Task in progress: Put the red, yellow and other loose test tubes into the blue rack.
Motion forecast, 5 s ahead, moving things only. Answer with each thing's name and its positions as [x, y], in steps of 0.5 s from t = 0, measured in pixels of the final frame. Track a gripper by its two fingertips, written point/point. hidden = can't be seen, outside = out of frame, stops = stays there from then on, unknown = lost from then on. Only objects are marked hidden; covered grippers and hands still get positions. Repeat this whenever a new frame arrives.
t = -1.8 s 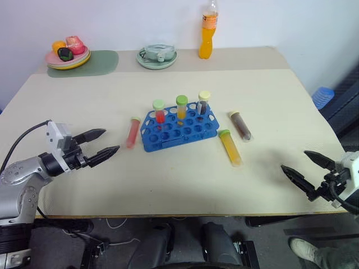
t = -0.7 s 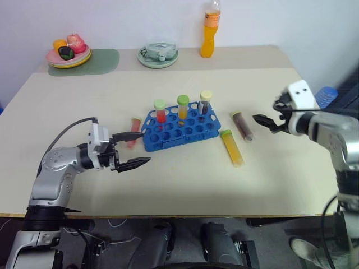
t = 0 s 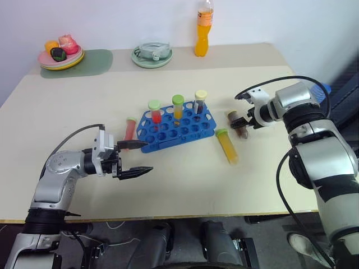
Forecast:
brown test tube with cream cap: [238, 124] [240, 123] [207, 118] [194, 111] [198, 109] [198, 109] [195, 109] [195, 112] [197, 111] [199, 111] [200, 110]
yellow test tube with green cap: [227, 147] [225, 146] [225, 146] hidden [221, 147] hidden [218, 148] stops
red test tube with pale green cap: [129, 133] [127, 133] [126, 134] [125, 134] stops
blue test tube rack: [175, 127] [172, 127] [172, 128] stops
left gripper: [149, 143]/[154, 168] [148, 151]/[153, 175] [148, 148]/[153, 172] [147, 147]/[152, 170] [145, 146]/[151, 169] [145, 146]/[152, 170] [146, 147]/[153, 170] [144, 150]/[151, 173] [146, 148]/[153, 171] stops
right gripper: [231, 126]/[242, 121] [234, 124]/[242, 120] [200, 121]/[208, 115] [186, 113]/[197, 108] [190, 109]/[203, 105] [191, 109]/[203, 106] [187, 111]/[206, 100] [188, 114]/[209, 100] [190, 112]/[206, 104] [192, 110]/[204, 107] [194, 110]/[205, 107]

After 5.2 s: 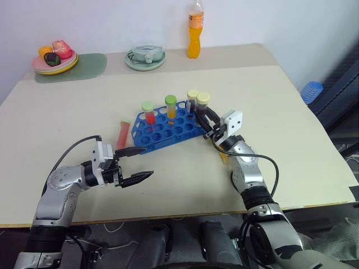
brown test tube with cream cap: [201, 110] [199, 114] [199, 116] [202, 117] [206, 117] [205, 117] [206, 118] [208, 117] hidden hidden [204, 118]
yellow test tube with green cap: [220, 148] [220, 148] [220, 146] [224, 147] [227, 147] [226, 147] [223, 148] [220, 151] [182, 137] [174, 108] [182, 109]
blue test tube rack: [170, 128] [170, 128] [168, 128] [172, 127] [175, 126] [174, 126] [174, 126] [177, 126] [177, 126] [175, 126] [173, 127]
left gripper: [147, 149]/[154, 171] [150, 146]/[157, 169] [154, 142]/[162, 165] [155, 145]/[162, 168] [156, 148]/[162, 170] [155, 149]/[161, 171] [153, 150]/[159, 174] [154, 150]/[160, 174] [153, 147]/[160, 170] [151, 142]/[159, 164] [150, 141]/[157, 164]
right gripper: [194, 110]/[206, 107] [188, 115]/[207, 105] [198, 110]/[218, 98] [208, 119]/[225, 111] [218, 128]/[233, 125] [211, 141]/[224, 138] [214, 146]/[225, 142] [214, 151]/[221, 146] [176, 141]/[184, 129] [166, 107]/[178, 99] [175, 106]/[187, 102]

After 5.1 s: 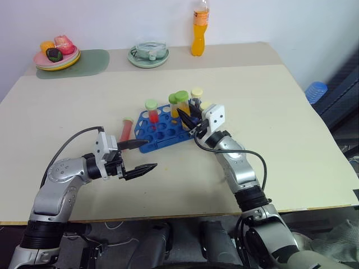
yellow test tube with green cap: [184, 110] [179, 113] [178, 117] [181, 124] [183, 124] [187, 124] stops
red test tube with pale green cap: [126, 133] [125, 134] [125, 135] [126, 135] [128, 134] [131, 132] [129, 132] [120, 129] [117, 116] [141, 105] [169, 124]
left gripper: [149, 141]/[157, 164] [148, 141]/[156, 164] [142, 142]/[151, 164] [128, 127]/[142, 143] [106, 97]/[125, 102] [129, 107]/[134, 111] [124, 119]/[132, 127] [119, 127]/[126, 128] [118, 117]/[124, 117] [135, 102]/[150, 107] [164, 121]/[176, 127]
right gripper: [177, 108]/[189, 104] [172, 111]/[184, 106] [169, 115]/[182, 109] [169, 128]/[187, 112] [188, 140]/[201, 119] [201, 133]/[214, 109] [201, 135]/[213, 110] [201, 137]/[213, 113] [203, 144]/[214, 121] [210, 158]/[221, 136] [227, 164]/[240, 143]

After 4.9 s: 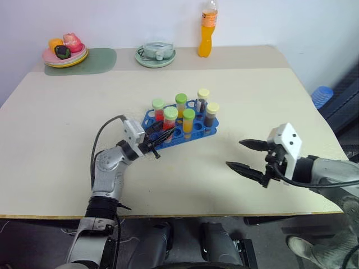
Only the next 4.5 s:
red test tube with pale green cap: [169, 124] [169, 124] [169, 124] [167, 124] [168, 128] [165, 133] [167, 133] [165, 133] [165, 132] [163, 129]
left gripper: [163, 121]/[176, 127] [165, 120]/[177, 126] [165, 119]/[177, 126] [163, 120]/[175, 126] [164, 126]/[174, 131] [165, 116]/[180, 134] [138, 126]/[152, 144] [135, 133]/[147, 151] [144, 126]/[158, 143] [153, 117]/[167, 134]
right gripper: [225, 163]/[238, 142] [231, 168]/[245, 147] [235, 172]/[250, 151] [234, 172]/[248, 151] [231, 173]/[245, 151] [229, 166]/[244, 147] [229, 157]/[246, 141] [227, 161]/[242, 145] [227, 163]/[243, 147] [229, 165]/[247, 149]

